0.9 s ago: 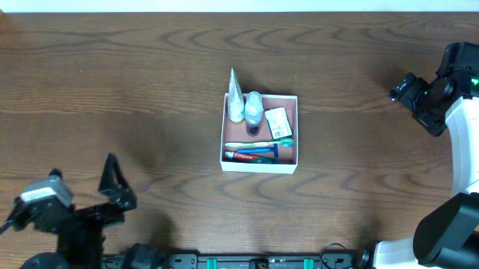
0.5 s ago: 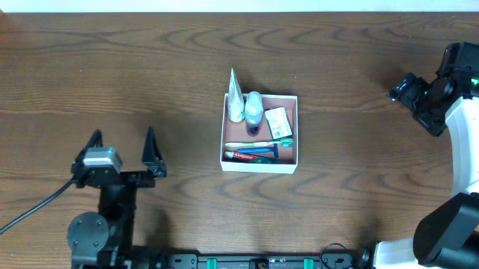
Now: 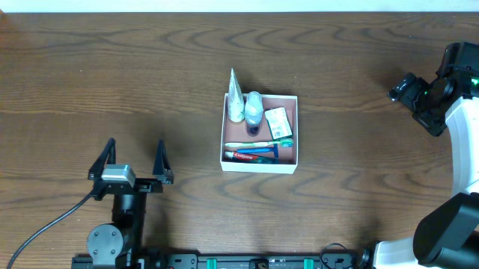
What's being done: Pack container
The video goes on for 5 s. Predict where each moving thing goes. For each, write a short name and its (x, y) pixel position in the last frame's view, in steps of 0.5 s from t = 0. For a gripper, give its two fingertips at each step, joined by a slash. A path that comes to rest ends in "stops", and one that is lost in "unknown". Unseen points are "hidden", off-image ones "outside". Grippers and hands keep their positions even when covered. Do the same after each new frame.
robot's left gripper: (113, 137)/(159, 139) (126, 143)/(168, 145) (133, 150)/(173, 152) stops
robot's right gripper: (394, 95)/(423, 120) (394, 95)/(422, 120) (394, 95)/(422, 120) (394, 95)/(422, 120) (394, 95)/(422, 120) (394, 95)/(422, 120) (397, 49)/(436, 70) (381, 110)/(422, 120) (370, 134)/(409, 141) (366, 141)/(404, 149) (361, 148)/(401, 152)

